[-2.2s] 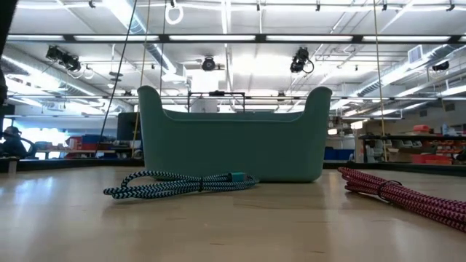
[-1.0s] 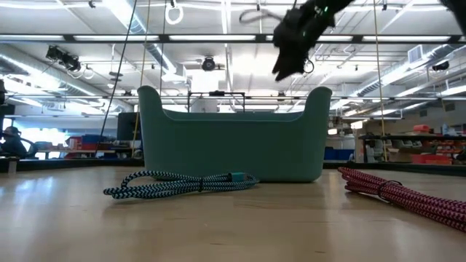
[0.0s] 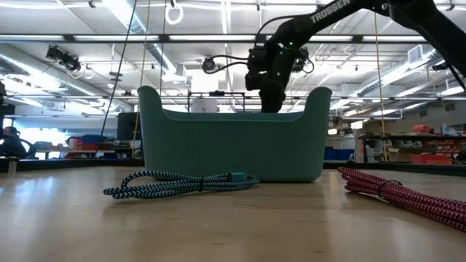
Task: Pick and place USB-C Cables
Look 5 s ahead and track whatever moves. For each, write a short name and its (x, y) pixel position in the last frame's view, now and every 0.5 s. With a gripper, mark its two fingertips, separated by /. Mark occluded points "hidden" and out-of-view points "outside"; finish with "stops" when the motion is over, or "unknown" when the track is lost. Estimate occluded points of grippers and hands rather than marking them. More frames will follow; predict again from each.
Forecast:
robot's right gripper: (260, 121)/(262, 125) (271, 139)/(273, 143) (275, 149)/(277, 153) (271, 147)/(273, 152) (268, 146)/(270, 152) (264, 144)/(266, 151) (259, 144)/(262, 150) (267, 147)/(271, 152) (273, 162)/(276, 166) (267, 157)/(269, 160) (269, 160)/(271, 162)

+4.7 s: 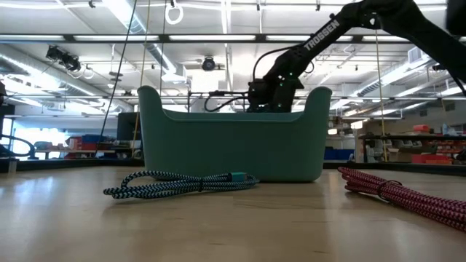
teal braided cable: hidden hidden hidden hidden hidden hidden hidden hidden (210, 16) (224, 62) (239, 107)
robot's right gripper: (264, 154)/(267, 157) (269, 161)/(270, 162) (271, 165)/(272, 167) (271, 168)/(273, 170) (274, 169)/(274, 170) (260, 147)/(260, 148) (238, 96)/(238, 97) (242, 58)/(242, 59) (236, 25)/(236, 26) (249, 12)/(249, 13) (266, 104)/(266, 105)

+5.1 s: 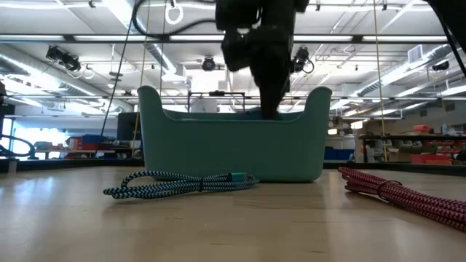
robot's left gripper: outside outside outside outside outside outside (126, 83)/(130, 81) (123, 103)/(133, 96) (188, 21)/(198, 3) outside outside
robot's right gripper: (266, 117)/(266, 117) (270, 146)/(270, 146) (269, 147)/(270, 147) (275, 148)/(276, 149) (269, 129)/(270, 131) (267, 56)/(269, 57) (273, 32)/(278, 34) (274, 33)/(278, 35) (283, 9)/(285, 18) outside outside

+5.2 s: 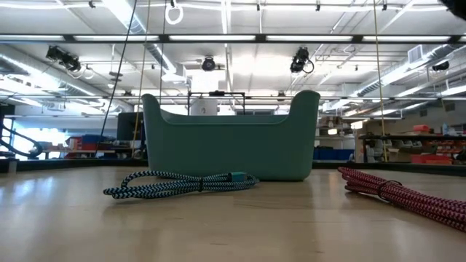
gray braided cable: hidden hidden hidden hidden hidden hidden (285, 33) (269, 60) (242, 104) (232, 123) (233, 124)
robot's right gripper: outside outside outside outside outside outside (287, 4)/(288, 6) (232, 56)/(232, 58) (231, 124)/(231, 125) (234, 137)/(234, 137) (238, 136)/(237, 137)

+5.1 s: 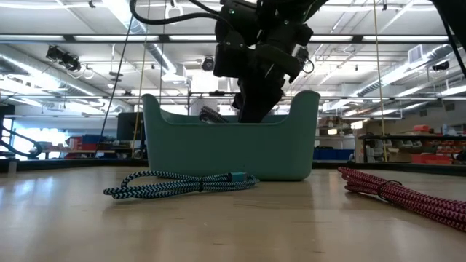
robot's left gripper: outside outside outside outside outside (190, 34)/(200, 24) (197, 114)/(220, 102) (190, 148)/(224, 141) (211, 146)/(240, 139) (206, 152)/(235, 146) (186, 190)/(216, 193)
robot's right gripper: (239, 136)/(238, 137) (238, 138)/(237, 140) (224, 67)/(224, 68) (281, 11)/(283, 6) outside outside stops

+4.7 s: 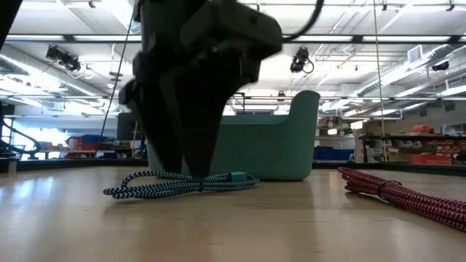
green plastic bin: (230, 141) (230, 141) (230, 141) (230, 141) (230, 141) (230, 141) (230, 141) (230, 141) (237, 128) (239, 132) (237, 136)
blue and black braided cable: (181, 185) (183, 186) (197, 188) (248, 49) (229, 22) (245, 57) hidden hidden hidden hidden hidden
robot's left gripper: (181, 174)/(207, 175) (190, 192)/(214, 193) (207, 191)/(209, 191) (248, 60)/(249, 59) (218, 26)/(219, 26) (234, 58)/(234, 58) (232, 70)/(232, 70) (206, 132)/(206, 131) (218, 146)/(218, 146) (221, 147)/(221, 147) (224, 146)/(224, 146)

